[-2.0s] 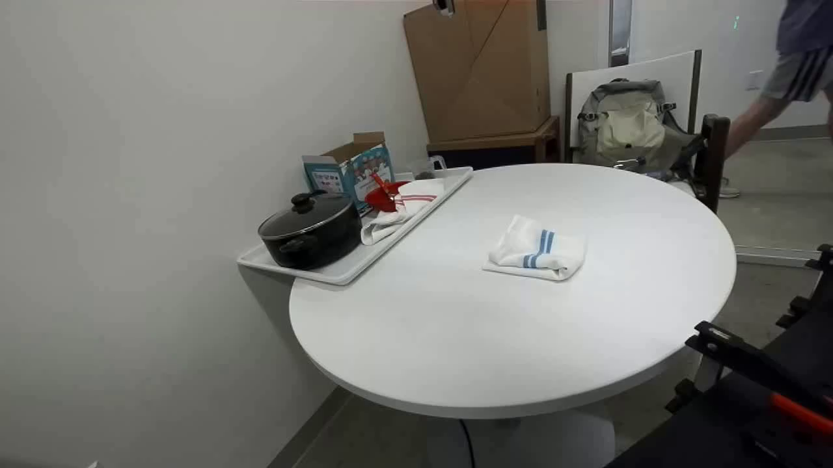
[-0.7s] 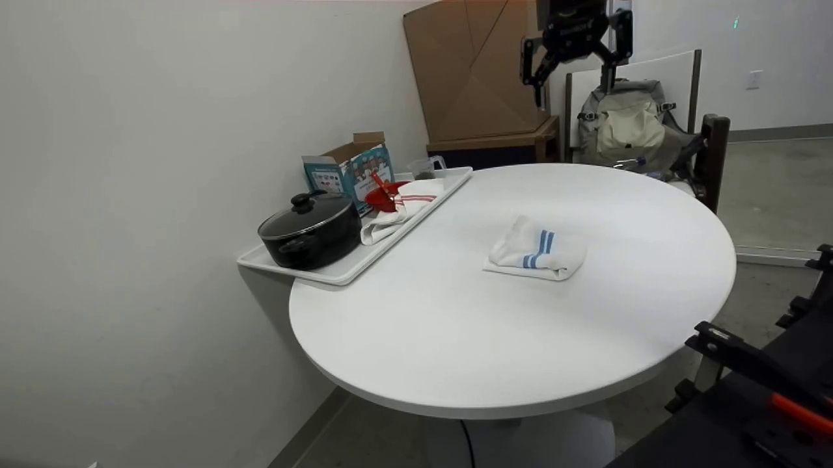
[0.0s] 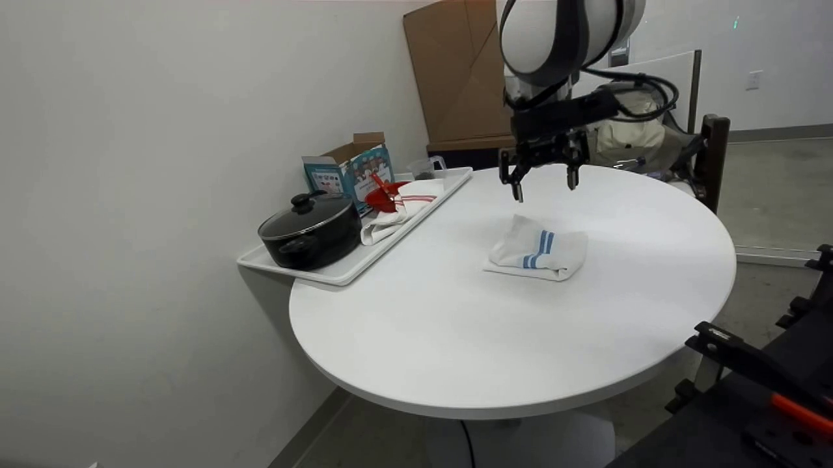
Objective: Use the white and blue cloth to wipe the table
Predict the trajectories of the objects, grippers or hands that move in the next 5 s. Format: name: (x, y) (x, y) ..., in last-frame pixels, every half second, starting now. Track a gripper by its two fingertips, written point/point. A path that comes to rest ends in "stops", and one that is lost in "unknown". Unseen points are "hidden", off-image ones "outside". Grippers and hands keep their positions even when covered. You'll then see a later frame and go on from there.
white cloth with blue stripes: (536, 251) (536, 251) (537, 252) (547, 250) (541, 254) (511, 279) (496, 311) (516, 291) (572, 233) (616, 209) (637, 220)
gripper: (569, 189)/(521, 201) (550, 231)/(507, 245) (545, 248)/(518, 256) (542, 252)/(540, 253) (535, 256)/(534, 257) (504, 284)/(503, 285) (485, 321)/(484, 321) (510, 295)/(509, 295) (568, 228)/(567, 228) (616, 200)/(615, 200) (639, 223)/(638, 223)

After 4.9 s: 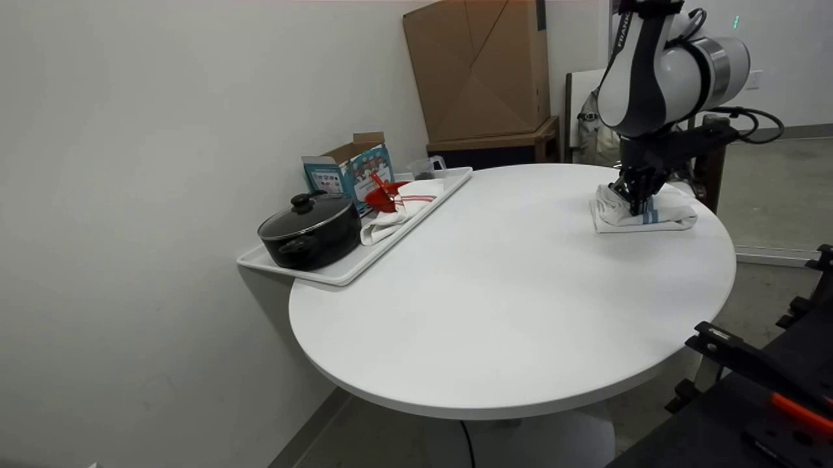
white cloth with blue stripes: (643, 209) (620, 251) (598, 292) (572, 282) (573, 255) (599, 232) (647, 216) (658, 255) (629, 277) (594, 284) (546, 263)
gripper: (638, 216)/(637, 216) (628, 257)/(627, 257) (596, 293)/(596, 293) (566, 276)/(566, 277) (566, 257)/(566, 258) (592, 227)/(591, 227) (649, 195)/(649, 195) (657, 239)/(656, 239) (606, 286)/(605, 286) (590, 271)/(590, 271) (538, 264)/(537, 265)

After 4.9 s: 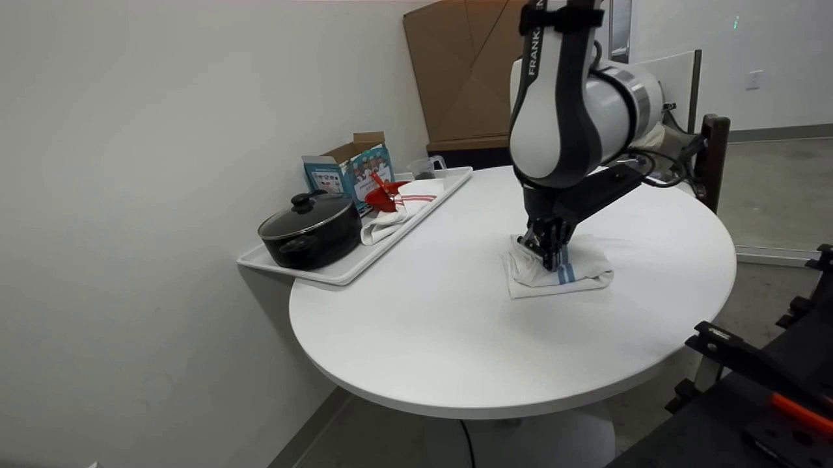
white cloth with blue stripes: (557, 266) (516, 254) (496, 275) (477, 297) (496, 308) (527, 311) (608, 263) (699, 233) (686, 214) (665, 196) (631, 190)
gripper: (551, 269)/(551, 269) (511, 257)/(510, 257) (492, 261)/(492, 261) (474, 290)/(474, 290) (470, 351)/(470, 352) (523, 311)/(522, 312) (604, 266)/(603, 266) (694, 235)/(694, 235) (689, 213)/(688, 213) (659, 198)/(659, 199) (640, 187)/(640, 187)

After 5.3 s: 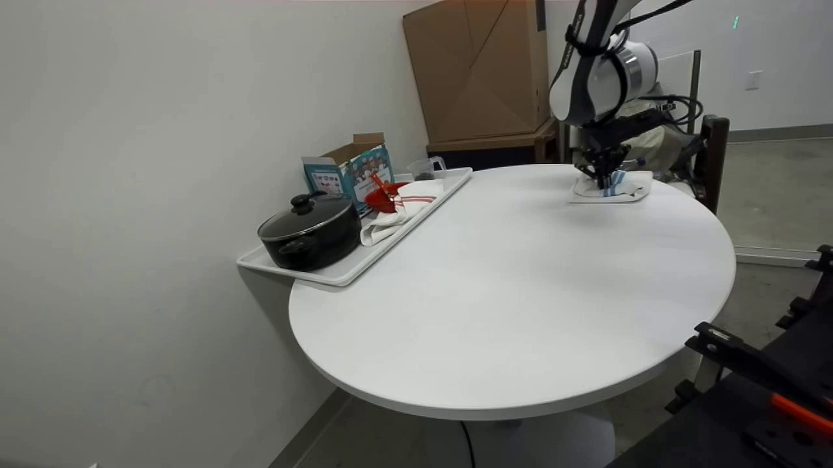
white cloth with blue stripes: (612, 187) (541, 211) (516, 241) (530, 276) (545, 312) (569, 294) (596, 257) (602, 228) (550, 238) (497, 267) (491, 321)
gripper: (608, 189)/(607, 189) (526, 211)/(525, 212) (490, 243)/(489, 243) (483, 288)/(482, 288) (528, 323)/(528, 323) (594, 278)/(593, 279) (622, 237)/(621, 238) (600, 222)/(599, 223) (543, 237)/(543, 237) (494, 268)/(494, 269) (491, 317)/(491, 317)

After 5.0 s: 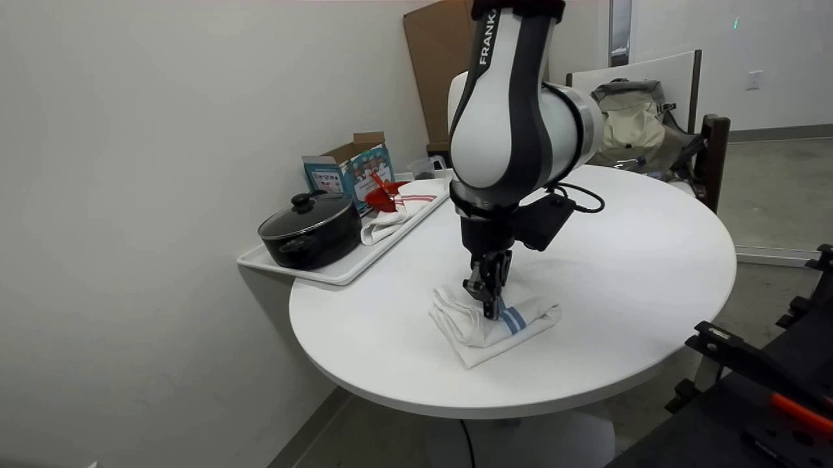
white cloth with blue stripes: (491, 321) (563, 305) (629, 254) (662, 221) (662, 200) (618, 198) (571, 201) (514, 233) (457, 265) (436, 338) (480, 356)
gripper: (491, 317)/(491, 317) (559, 307)/(558, 307) (631, 246)/(630, 247) (661, 204)/(660, 204) (673, 191)/(672, 191) (641, 192)/(641, 192) (566, 198)/(565, 198) (492, 223)/(491, 224) (454, 259)/(453, 259) (435, 331)/(435, 332) (474, 357)/(474, 358)

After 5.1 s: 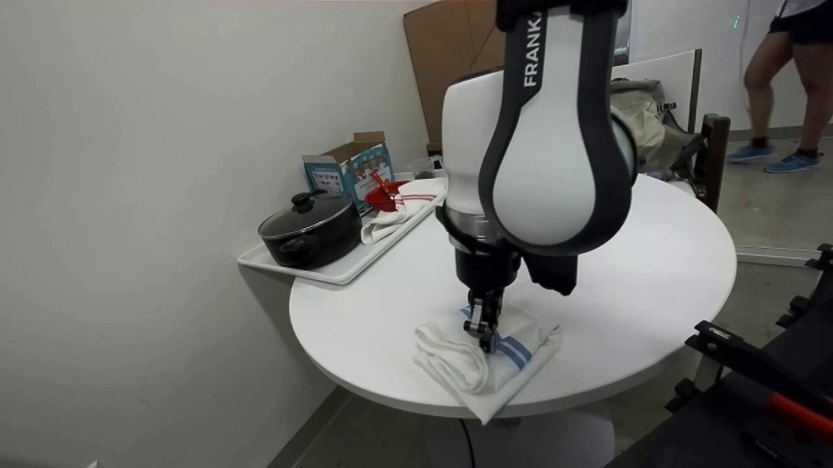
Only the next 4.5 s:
white cloth with blue stripes: (487, 358) (543, 313) (599, 268) (648, 224) (613, 199) (561, 218) (503, 257) (480, 293) (473, 305) (476, 300)
gripper: (485, 351)/(484, 352) (569, 292)/(568, 293) (629, 263)/(628, 264) (647, 206)/(646, 206) (618, 174)/(617, 174) (558, 206)/(558, 206) (502, 259)/(502, 260) (470, 304)/(467, 307) (514, 250)/(495, 266) (591, 158)/(551, 180)

